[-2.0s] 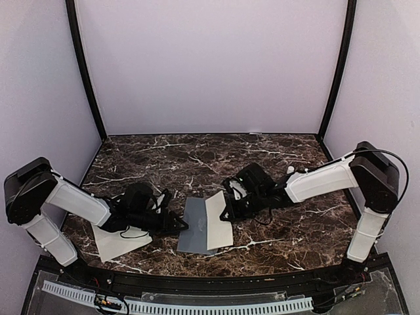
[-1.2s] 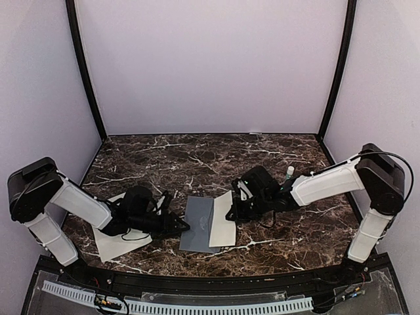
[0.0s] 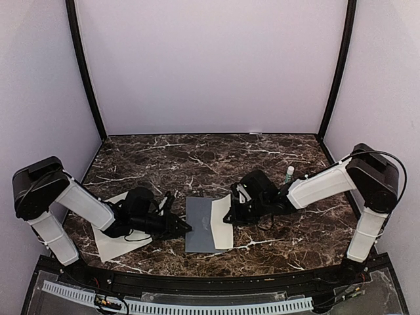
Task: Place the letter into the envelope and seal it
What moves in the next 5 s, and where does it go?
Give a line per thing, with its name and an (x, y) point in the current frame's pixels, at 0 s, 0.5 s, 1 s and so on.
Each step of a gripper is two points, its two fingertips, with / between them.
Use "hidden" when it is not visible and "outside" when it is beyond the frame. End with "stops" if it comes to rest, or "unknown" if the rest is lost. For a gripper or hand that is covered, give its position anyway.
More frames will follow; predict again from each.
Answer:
gray envelope: (208, 225) (209, 227) (210, 227) (212, 227) (213, 228) (213, 228) (213, 228) (213, 228) stops
small cream folded letter: (219, 223) (218, 225) (214, 226) (214, 226) (215, 226) (215, 226) (215, 226) (215, 226) (213, 227) stops
robot's left gripper: (188, 231)/(191, 229) (189, 233)/(192, 231) (191, 233)/(194, 231) (191, 233)/(193, 232) (185, 230)/(192, 226) (182, 223)/(190, 220) (187, 226)/(193, 224) (190, 226)/(194, 225) (191, 227)/(195, 225) (192, 227)/(196, 226) (195, 227)/(198, 226)
robot's right gripper: (225, 220)/(225, 220) (223, 223)/(223, 223) (217, 223)/(217, 223) (217, 222)/(219, 223) (221, 216)/(231, 216) (221, 212)/(234, 212) (219, 223)/(231, 222) (219, 224)/(228, 224) (218, 224)/(226, 224) (214, 225)/(222, 224) (213, 225)/(220, 224)

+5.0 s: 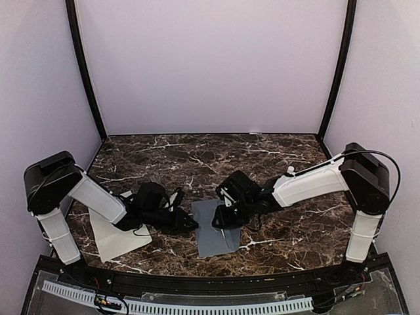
cream trifold letter sheet: (118, 225) (118, 225) (118, 225) (118, 225) (118, 225) (118, 225) (129, 225) (153, 223) (157, 224) stops
robot's left gripper: (195, 227)/(198, 226) (193, 224)/(199, 221) (183, 214)/(191, 212) (141, 202)/(158, 201) (120, 211)/(139, 206) (129, 222)/(145, 217) (143, 223)/(158, 218) (167, 222)/(183, 218) (159, 199)/(173, 192) (122, 202)/(131, 193) (123, 218)/(131, 208)
robot's right gripper: (213, 225)/(220, 224) (214, 222)/(224, 221) (219, 210)/(231, 209) (228, 204)/(240, 204) (239, 204)/(251, 204) (240, 207)/(252, 207) (238, 212)/(250, 212) (238, 213)/(250, 213) (237, 212)/(249, 212) (236, 213)/(249, 213) (233, 213)/(246, 213)

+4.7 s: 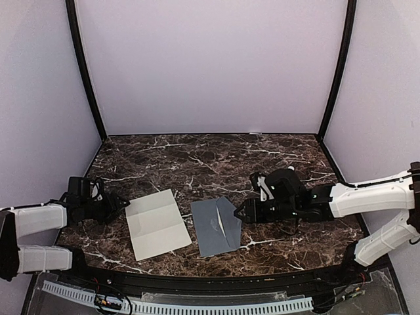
cream trifold letter sheet: (157, 224) (157, 224) (158, 224) (160, 224) (156, 215) (167, 214) (184, 217) (202, 219) (210, 215) (217, 217) (225, 220)
robot's left gripper: (121, 212)/(129, 202) (126, 218)/(132, 209) (129, 217)/(133, 211) (131, 216)/(132, 215) (131, 202)/(131, 202) (138, 158)/(139, 158) (161, 158)/(161, 158) (187, 191)/(186, 191) (199, 190)/(199, 190) (201, 192)/(197, 197) (201, 198)/(198, 203)
robot's right gripper: (235, 212)/(248, 212) (233, 214)/(245, 214) (231, 213)/(244, 213) (230, 213)/(243, 213) (231, 209)/(244, 209) (237, 184)/(249, 181) (233, 184)/(244, 174) (227, 186)/(235, 169) (230, 203)/(230, 195) (232, 193)/(232, 193) (234, 189)/(234, 189)

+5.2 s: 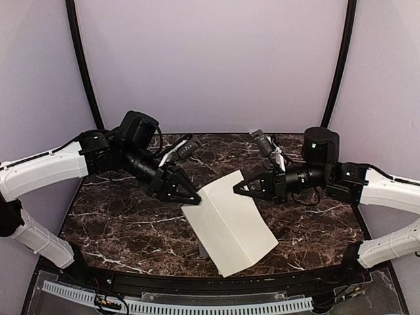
cream trifold letter sheet: (228, 223) (230, 220) (220, 212) (218, 212) (219, 215) (221, 220) (225, 220) (221, 222) (217, 225) (214, 225) (212, 219)
robot's left gripper: (201, 199)/(199, 202) (201, 202)/(201, 202) (207, 196)/(207, 196) (206, 193)/(206, 194) (206, 193)/(206, 193) (205, 194)/(205, 194) (206, 194)/(205, 195) (201, 176)/(198, 189) (207, 189)/(202, 201) (205, 197)/(205, 197) (202, 192)/(202, 192)
robot's right gripper: (235, 189)/(235, 189) (234, 190)/(234, 188) (241, 177)/(253, 167) (231, 194)/(242, 181) (223, 203)/(229, 193) (222, 205)/(225, 200) (221, 205)/(221, 205) (220, 208)/(220, 208) (214, 211)/(214, 211) (213, 210)/(213, 210) (215, 208)/(216, 207)

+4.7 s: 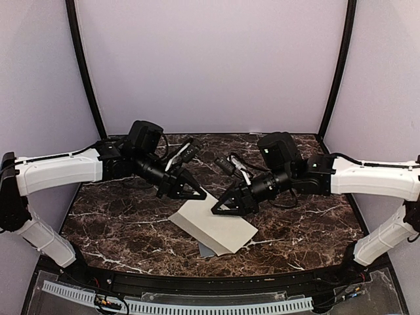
cream trifold letter sheet: (213, 223) (212, 216) (204, 206) (197, 196) (191, 184) (193, 184) (198, 190) (202, 185) (211, 179) (212, 177) (202, 188)
robot's left gripper: (205, 197)/(205, 197) (199, 187)/(199, 187) (192, 179)/(192, 179) (186, 168)/(186, 169) (180, 161)/(180, 161) (180, 162)/(180, 163) (180, 165)/(180, 165) (181, 165)/(181, 165) (165, 146)/(173, 156) (187, 164)/(197, 159) (193, 182)/(202, 173)
robot's right gripper: (213, 211)/(215, 207) (217, 208)/(217, 208) (218, 210)/(218, 210) (222, 213)/(222, 213) (230, 213)/(230, 213) (235, 197)/(242, 188) (218, 196)/(228, 182) (219, 196)/(219, 196) (229, 182)/(229, 182) (226, 181)/(226, 181) (209, 201)/(210, 200)

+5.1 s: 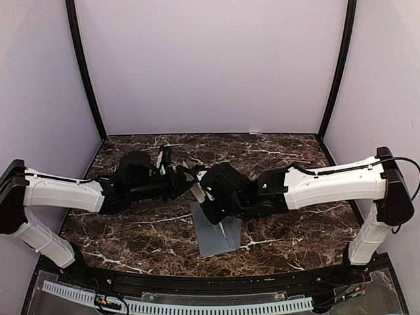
cream trifold letter sheet: (199, 192) hidden (203, 200) (198, 188) (201, 179) (210, 180) (210, 183) (203, 186) (199, 188) stops
robot's left gripper: (192, 184)/(201, 176) (188, 191)/(195, 186) (193, 192)/(195, 191) (188, 188)/(188, 187) (185, 175)/(185, 175) (193, 169)/(193, 170) (189, 172)/(189, 172) (192, 175)/(192, 175) (192, 176)/(192, 176) (192, 177)/(192, 177) (193, 174)/(189, 179)
robot's right gripper: (207, 201)/(207, 201) (202, 208)/(202, 208) (205, 210)/(206, 209) (201, 221)/(221, 203) (227, 177)/(251, 169) (248, 166)/(267, 167) (229, 187)/(236, 182) (219, 193)/(221, 187) (212, 193)/(213, 190) (206, 188)/(206, 188) (207, 190)/(207, 190)

